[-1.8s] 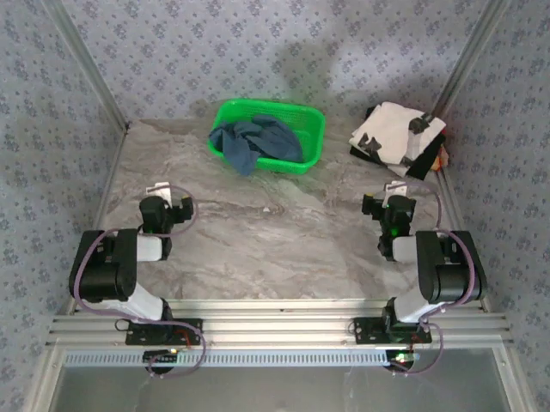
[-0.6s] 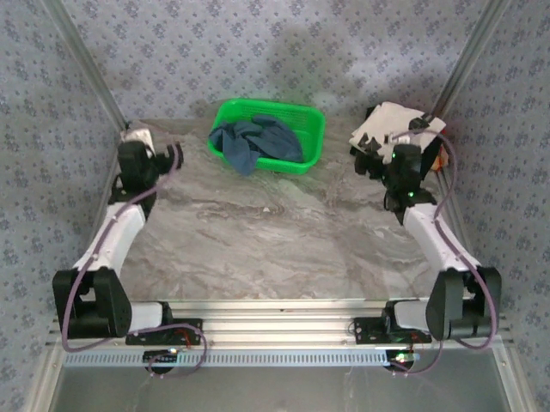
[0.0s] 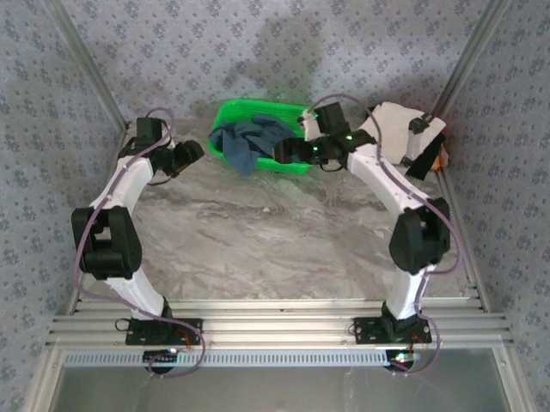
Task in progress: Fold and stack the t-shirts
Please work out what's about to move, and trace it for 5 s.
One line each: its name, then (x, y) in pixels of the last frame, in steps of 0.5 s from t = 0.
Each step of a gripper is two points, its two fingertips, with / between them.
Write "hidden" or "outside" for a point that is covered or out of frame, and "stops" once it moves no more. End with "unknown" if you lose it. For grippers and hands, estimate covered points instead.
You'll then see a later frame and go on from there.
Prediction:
green plastic basket: (267, 136) (267, 136) (270, 148) (273, 161) (269, 174) (254, 177) (224, 175) (191, 173) (158, 171) (150, 164) (142, 158)
blue t-shirt: (255, 142) (255, 142) (257, 156) (259, 170) (256, 183) (242, 180) (252, 189) (269, 202) (286, 215) stops
robot's left gripper: (188, 165)/(201, 154) (202, 166)/(214, 153) (212, 158)/(219, 149) (215, 172)/(218, 169) (211, 189)/(213, 187) (201, 198)/(203, 195) (162, 202)/(162, 199) (138, 221)/(137, 217) (144, 211)/(140, 179) (198, 180)/(211, 163) (199, 171)/(212, 159)
robot's right gripper: (277, 155)/(303, 156) (245, 159)/(269, 160) (242, 162)/(266, 163) (246, 162)/(272, 161) (247, 182)/(271, 180) (252, 161)/(252, 161) (329, 30)/(329, 30) (321, 116)/(322, 117) (273, 164)/(282, 165) (293, 186)/(314, 186) (303, 246)/(323, 242)

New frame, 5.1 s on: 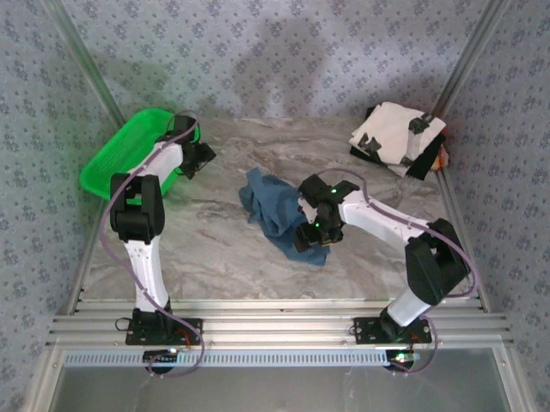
blue t-shirt: (284, 216) (284, 215) (283, 210) (300, 216) (312, 224) (315, 227) (306, 197) (291, 148) (281, 124) (280, 180) (258, 192)
robot's left gripper: (197, 171)/(210, 159) (195, 148)/(212, 130) (158, 149)/(182, 132) (180, 170)/(205, 156) (227, 200)/(253, 193) (269, 228)/(289, 221) (290, 226)/(291, 225) (237, 116)/(237, 116) (171, 54)/(171, 54) (196, 195)/(196, 195) (173, 145)/(173, 145)
robot's right gripper: (302, 250)/(322, 244) (304, 246)/(309, 243) (289, 200)/(290, 200) (313, 126)/(314, 126) (356, 216)/(356, 216) (361, 213)/(362, 214) (361, 212)/(361, 212) (365, 139)/(365, 140) (384, 74)/(384, 74) (356, 189)/(356, 190) (327, 205)/(328, 205)

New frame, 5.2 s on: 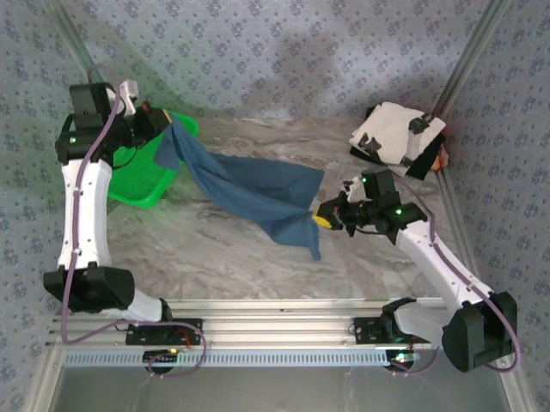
blue t-shirt: (246, 189) (259, 195) (235, 170) (234, 178) (243, 196) (251, 214) (251, 214) (246, 209) (239, 203) stops
robot's left gripper: (169, 120)/(169, 120) (233, 116)/(233, 116) (183, 83)/(183, 83) (224, 103)/(224, 103) (244, 127)/(259, 122) (208, 163)/(234, 149) (227, 241)/(243, 230) (232, 252)/(246, 244) (207, 221)/(226, 207) (192, 264)/(210, 246) (203, 281)/(220, 267)
robot's right gripper: (314, 216)/(314, 216) (320, 229)/(320, 229) (277, 209)/(277, 210) (293, 236)/(294, 237) (306, 240)/(311, 245) (315, 228)/(332, 238) (301, 239)/(320, 241) (299, 231)/(319, 233) (298, 229)/(317, 231) (255, 236)/(270, 236) (240, 244)/(254, 246)

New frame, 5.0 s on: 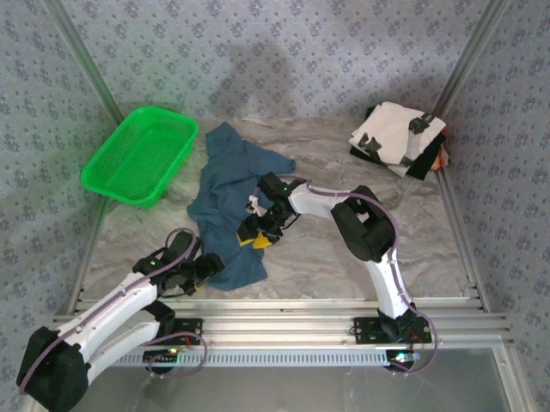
blue t-shirt: (237, 204) (237, 204) (237, 205) (237, 206) (237, 206) (236, 205) (231, 197) (226, 192) (222, 194) (220, 194) (225, 201)
robot's left gripper: (203, 282)/(220, 268) (207, 276)/(222, 263) (222, 277)/(234, 265) (226, 281)/(237, 270) (227, 287)/(234, 280) (230, 290)/(230, 290) (194, 248)/(194, 248) (166, 231)/(166, 231) (162, 232)/(162, 232) (155, 232)/(155, 232) (139, 225)/(139, 225)
robot's right gripper: (240, 244)/(254, 246) (241, 240)/(255, 244) (240, 237)/(254, 242) (241, 237)/(254, 241) (241, 237)/(254, 241) (241, 236)/(254, 241) (264, 192)/(281, 197) (271, 196)/(287, 197) (260, 220)/(275, 217) (270, 221)/(270, 221) (303, 216)/(303, 216)

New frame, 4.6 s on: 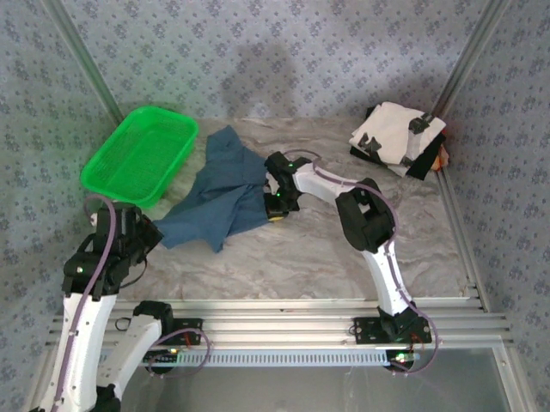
blue t-shirt: (219, 194) (226, 203) (233, 211) (240, 218) (244, 215) (249, 211) (259, 202) (261, 202) (257, 205) (252, 215) (252, 215)
robot's left gripper: (151, 230)/(151, 230) (137, 227)/(137, 227) (136, 229)/(136, 229) (152, 229)/(152, 229) (152, 230)/(152, 230) (145, 224)/(145, 224) (141, 224)/(141, 224) (138, 220)/(138, 220) (140, 228)/(140, 228) (153, 235)/(153, 235) (158, 232)/(158, 232)
robot's right gripper: (272, 218)/(273, 218) (307, 218)/(308, 218) (318, 221)/(322, 221) (302, 189)/(317, 192) (299, 201)/(309, 202) (320, 177)/(321, 178) (328, 133)/(328, 133) (332, 119)/(333, 120) (295, 113)/(305, 124) (312, 228)/(326, 234) (310, 254)/(322, 259)

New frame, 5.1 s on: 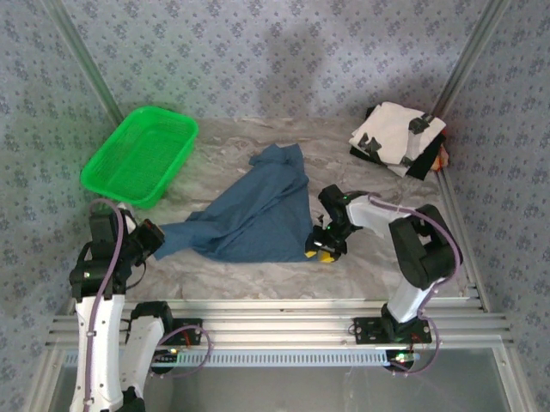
blue t-shirt: (252, 215) (252, 215) (256, 194) (261, 173) (271, 142) (273, 133) (275, 139) (271, 110) (225, 83) (211, 110) (215, 119)
robot's left gripper: (158, 232)/(158, 232) (158, 233)/(158, 233) (156, 229)/(156, 229) (130, 147)/(130, 147) (95, 60)/(95, 60) (90, 49)/(90, 49) (109, 37)/(109, 37) (147, 11)/(147, 11) outside (181, 44)/(181, 44) (219, 53)/(219, 53)
robot's right gripper: (309, 255)/(321, 260) (316, 258)/(320, 260) (324, 243)/(324, 243) (381, 153)/(381, 153) (439, 76)/(439, 77) (457, 67)/(457, 68) (446, 76)/(446, 76) (413, 41)/(414, 42) (432, 25)/(432, 25) (393, 105)/(394, 107) (352, 140)/(363, 154)

